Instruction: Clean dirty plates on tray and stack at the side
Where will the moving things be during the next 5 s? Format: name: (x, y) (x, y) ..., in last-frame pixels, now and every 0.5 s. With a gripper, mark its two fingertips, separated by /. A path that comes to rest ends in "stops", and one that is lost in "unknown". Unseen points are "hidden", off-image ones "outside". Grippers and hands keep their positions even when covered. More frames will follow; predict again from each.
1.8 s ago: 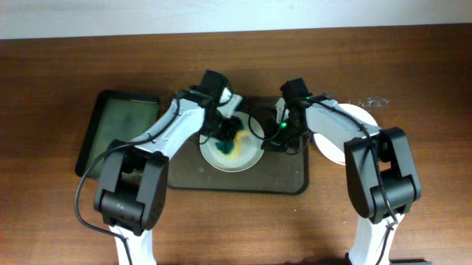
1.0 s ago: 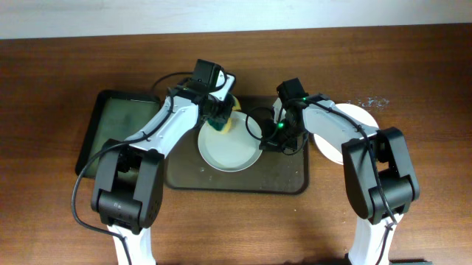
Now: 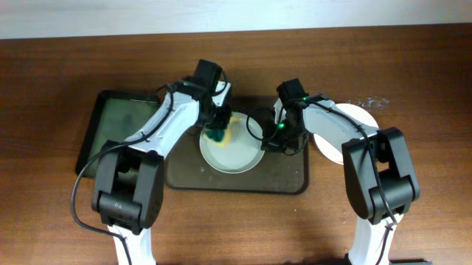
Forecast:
pale green plate: (232, 142) (234, 148) (233, 136) (231, 144) (243, 131) (263, 114) (264, 114) (256, 138) (346, 128) (347, 133) (347, 133)
green and yellow sponge: (219, 131) (229, 155) (221, 126) (187, 116) (188, 116) (188, 115) (188, 115) (188, 115) (188, 115) (172, 120) (138, 132)
robot's left gripper: (222, 122)/(222, 122) (231, 150)/(231, 150) (217, 118)/(217, 118) (187, 103)/(187, 103) (189, 103)/(189, 103) (190, 102)/(190, 102) (190, 102)/(190, 102) (190, 101)/(190, 101) (190, 102)/(190, 102) (162, 104)/(162, 104) (125, 122)/(125, 122)
robot's right gripper: (262, 148)/(263, 148) (263, 148)/(263, 148) (262, 146)/(263, 146) (258, 143)/(262, 144) (277, 140)/(277, 140) (288, 111)/(288, 111) (288, 108)/(288, 108) (288, 130)/(288, 130) (378, 140)/(378, 140) (357, 116)/(386, 131) (306, 116)/(339, 122)

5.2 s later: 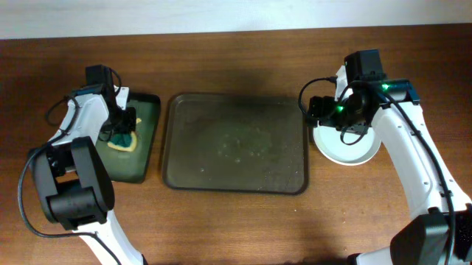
robot's left gripper: (120, 129)/(130, 129) (92, 84)/(131, 83) (93, 85)/(133, 84) (94, 86)/(133, 84) (94, 86)/(133, 85) (94, 86)/(133, 85) (88, 82)/(129, 81) (108, 140)/(154, 145) (125, 164)/(166, 170) stops
robot's right gripper: (307, 119)/(339, 124) (319, 110)/(359, 112) (328, 108)/(370, 107) (338, 145)/(385, 135) (322, 160)/(361, 153) (319, 164)/(357, 157) stops

